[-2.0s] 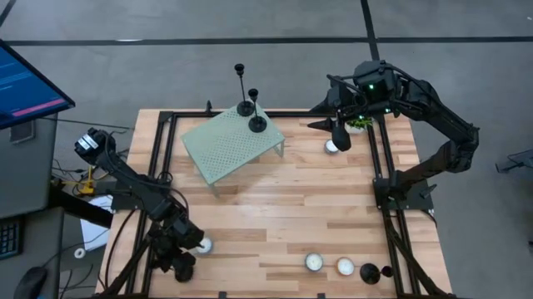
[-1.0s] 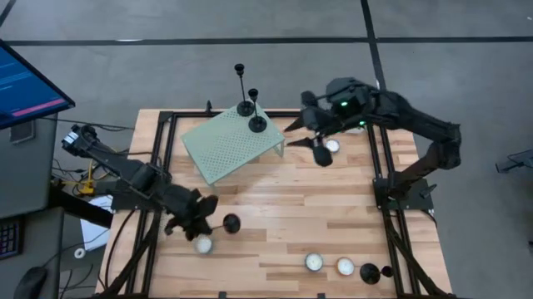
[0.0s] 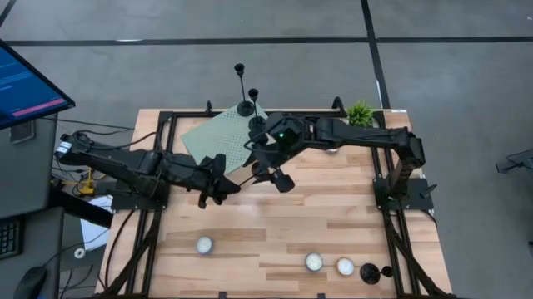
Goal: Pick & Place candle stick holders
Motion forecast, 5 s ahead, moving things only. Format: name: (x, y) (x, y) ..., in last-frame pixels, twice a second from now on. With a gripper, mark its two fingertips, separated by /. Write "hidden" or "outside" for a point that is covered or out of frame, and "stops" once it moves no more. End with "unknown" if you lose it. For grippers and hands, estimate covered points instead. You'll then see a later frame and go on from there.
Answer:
black candlestick holder: (251, 178) (251, 174) (251, 174) (251, 174) (250, 174) (250, 174) (250, 174) (251, 152) (252, 125) (239, 129) (233, 134)
left gripper: (240, 187)/(240, 190) (242, 182)/(242, 185) (242, 182)/(242, 185) (243, 181)/(243, 185) (243, 177)/(242, 183) (242, 171)/(239, 182) (242, 164)/(236, 180) (232, 140)/(224, 153) (219, 112)/(209, 120) (203, 108)/(197, 114) (195, 107)/(194, 112)
right gripper: (242, 166)/(252, 184) (242, 169)/(250, 185) (242, 171)/(248, 183) (242, 174)/(246, 182) (244, 175)/(247, 180) (247, 173)/(250, 178) (251, 172)/(253, 176) (250, 150)/(251, 155) (249, 123)/(249, 128) (236, 127)/(237, 131) (230, 132)/(231, 136)

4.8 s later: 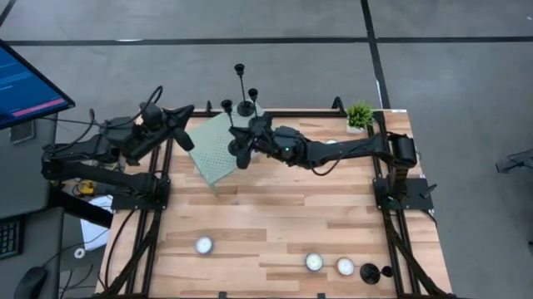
black candlestick holder: (232, 130) (235, 138) (235, 136) (236, 135) (239, 135) (241, 136) (242, 136) (242, 135) (243, 134) (238, 126) (228, 113)
left gripper: (194, 105)/(191, 111) (196, 108)/(199, 114) (201, 109)/(206, 114) (206, 111)/(211, 117) (209, 115)/(214, 123) (216, 128)/(223, 139) (225, 138)/(232, 150) (235, 136)/(240, 149) (242, 132)/(244, 141) (237, 124)/(238, 128) (226, 110)/(228, 113)
right gripper: (229, 129)/(230, 133) (231, 136)/(232, 140) (232, 133)/(233, 138) (234, 131)/(233, 136) (237, 130)/(233, 137) (247, 129)/(242, 142) (272, 126)/(267, 142) (293, 123)/(288, 140) (298, 124)/(294, 141) stops

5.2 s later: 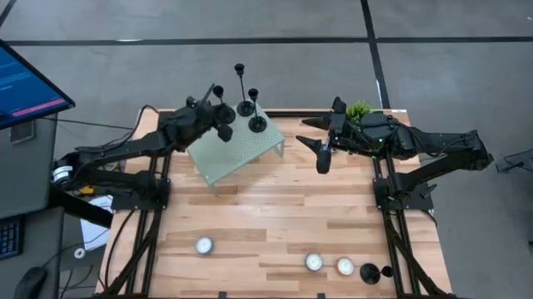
left gripper: (221, 104)/(223, 106) (222, 105)/(225, 108) (224, 106)/(227, 110) (224, 106)/(227, 110) (224, 105)/(229, 114) (215, 103)/(225, 114) (209, 102)/(220, 114) (208, 104)/(218, 116) stops
right gripper: (301, 121)/(296, 136) (301, 122)/(296, 137) (301, 123)/(296, 137) (301, 125)/(296, 138) (302, 130)/(297, 144) (330, 146)/(324, 160) (365, 183)/(361, 196) (389, 222)/(382, 235) (404, 265)/(388, 270) (404, 281)/(387, 282) (400, 276)/(382, 284)

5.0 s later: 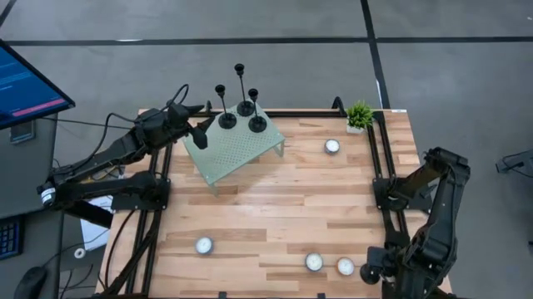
black candlestick holder: (375, 273) (375, 273) (375, 273) (376, 273) (368, 248) (349, 208) (311, 178) (286, 161) (280, 162) (276, 163) (276, 162)
left gripper: (205, 105)/(216, 117) (205, 105)/(216, 117) (205, 105)/(216, 117) (205, 105)/(216, 117) (205, 105)/(216, 117) (208, 109)/(217, 122) (222, 132)/(226, 144) (238, 148)/(239, 160) (259, 151)/(257, 167) (274, 155)/(271, 169) (279, 159)/(277, 165)
right gripper: (400, 276)/(382, 284) (391, 267)/(384, 286) (384, 270)/(381, 279) (382, 271)/(380, 276) (374, 244)/(373, 248) (356, 202)/(355, 206) (317, 172)/(317, 176) (291, 155)/(291, 159) (285, 156)/(285, 160) (280, 156)/(281, 161) (279, 155)/(281, 161)

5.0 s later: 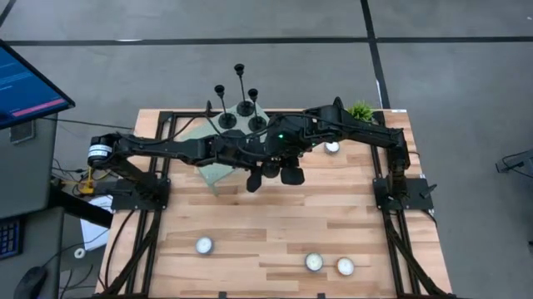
black candlestick holder: (276, 162) (281, 161) (286, 160) (317, 156) (327, 155) (329, 161) (330, 163) (331, 163) (331, 164) (331, 166) (341, 175)
left gripper: (279, 159)/(277, 165) (276, 157)/(275, 162) (274, 155)/(273, 158) (257, 141)/(256, 145) (248, 139)/(247, 143) (243, 140)/(242, 142) (242, 140)/(242, 142) (242, 140)/(242, 142) (242, 140)/(242, 142) (246, 141)/(245, 145) (265, 158)/(268, 169)
right gripper: (279, 155)/(281, 161) (280, 149)/(283, 160) (281, 143)/(286, 159) (319, 125)/(315, 146) (333, 135)/(329, 154) (339, 148)/(336, 166) (338, 153)/(336, 169) (336, 155)/(335, 170) (336, 160)/(335, 169) (337, 164)/(336, 169) (343, 172)/(342, 177)

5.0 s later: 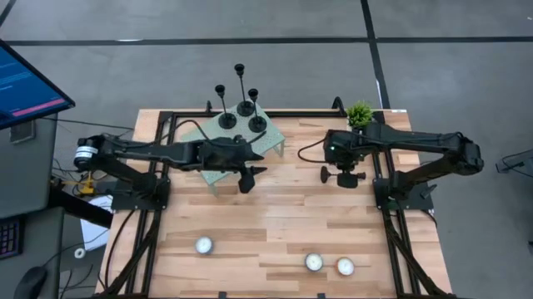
black candlestick holder: (341, 175) (340, 171) (341, 164) (341, 160) (337, 162) (323, 170) (310, 179) (296, 187) (293, 186) (288, 187) (285, 186)
white tealight candle: hidden (331, 147) (331, 147) (332, 145) hidden hidden hidden (343, 137) stops
left gripper: (265, 158)/(268, 169) (260, 149)/(264, 163) (259, 149)/(263, 163) (260, 154)/(263, 167) (260, 154)/(263, 167) (265, 158)/(267, 170) (270, 161)/(272, 172) (276, 165)/(276, 175) (283, 173)/(280, 179) (289, 181)/(282, 188) (289, 183)/(282, 189)
right gripper: (343, 172)/(342, 177) (344, 169)/(343, 174) (344, 162)/(343, 167) (344, 159)/(342, 164) (341, 162)/(339, 166) (326, 169)/(326, 172) (311, 175)/(312, 179) (296, 182)/(299, 185) (293, 181)/(296, 185) (289, 182)/(292, 185) (286, 181)/(289, 185)

